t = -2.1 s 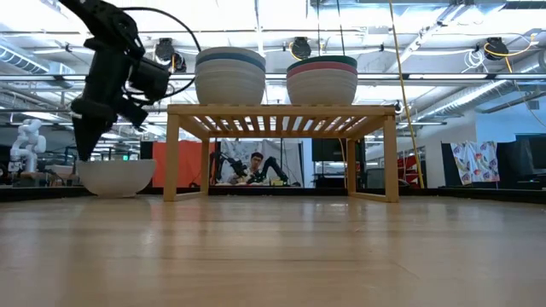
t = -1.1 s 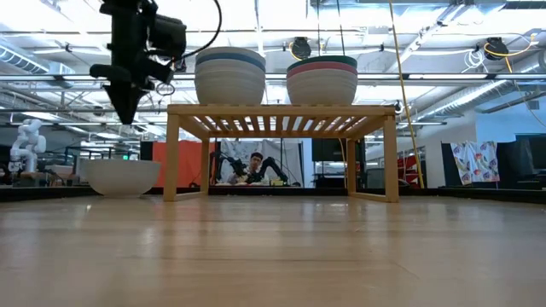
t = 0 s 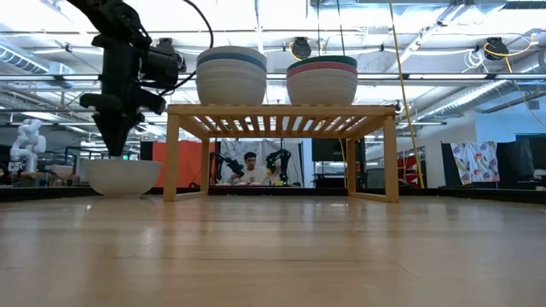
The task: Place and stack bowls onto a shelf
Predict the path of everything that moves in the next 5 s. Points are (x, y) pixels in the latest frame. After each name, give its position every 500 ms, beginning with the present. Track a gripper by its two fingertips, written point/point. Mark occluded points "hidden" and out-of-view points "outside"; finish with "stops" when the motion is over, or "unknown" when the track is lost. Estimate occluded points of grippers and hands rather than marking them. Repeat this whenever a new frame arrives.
white bowl: (121, 177) (121, 177) (121, 177) (121, 177) (122, 177) (119, 173) (107, 153) (95, 132) (134, 55) (170, 5) (219, 2)
robot's left gripper: (138, 146)/(135, 145) (143, 146)/(141, 146) (143, 146)/(142, 146) (136, 151)/(135, 151) (136, 155)/(135, 156) (144, 157)/(143, 157) (132, 168)/(132, 168) (114, 136)/(114, 136) (162, 49)/(162, 49) outside outside

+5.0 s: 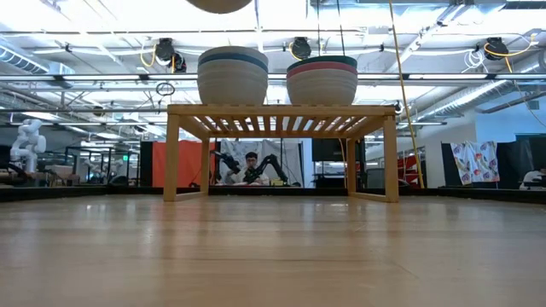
white bowl: (219, 2) hidden hidden hidden hidden hidden hidden hidden (297, 5) (314, 17) (323, 42)
robot's right gripper: outside outside outside outside outside outside outside outside outside outside (327, 27)/(327, 27)

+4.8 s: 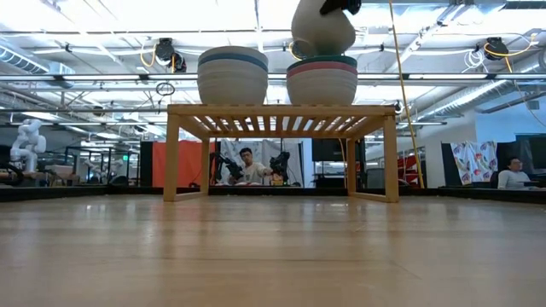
white bowl: (322, 28) (323, 63) (320, 63) (317, 62) (317, 62) (317, 62) (317, 64) stops
robot's right gripper: (329, 13)/(329, 13) (331, 54)/(331, 54) (329, 56)/(329, 57) (336, 39)/(333, 45) outside (307, 9)/(307, 9) (297, 36)/(297, 36) (306, 16)/(306, 16) outside outside outside

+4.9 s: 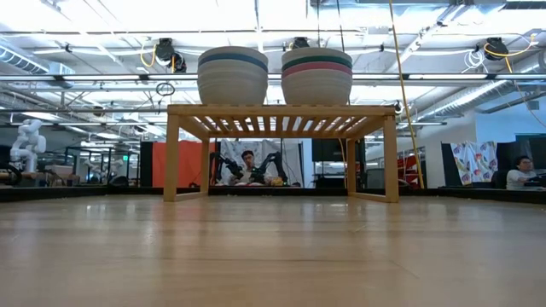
robot's left gripper: outside outside outside outside outside outside outside outside outside outside (155, 38)/(152, 33)
robot's right gripper: outside outside outside outside outside outside (447, 1)/(447, 1) (436, 9)/(436, 9) (424, 26)/(424, 26) (416, 48)/(416, 48) (414, 62)/(414, 62)

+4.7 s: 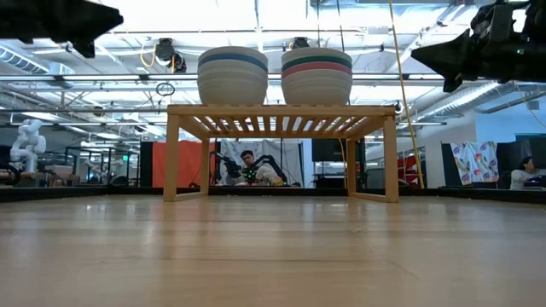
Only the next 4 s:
robot's left gripper: (146, 13)/(143, 8) (158, 50)/(155, 46) (162, 66)/(159, 62) (162, 67)/(159, 64) (161, 73)/(159, 70) stops
robot's right gripper: (416, 51)/(416, 51) (413, 63)/(413, 63) (412, 71)/(412, 71) (410, 82)/(410, 82) stops

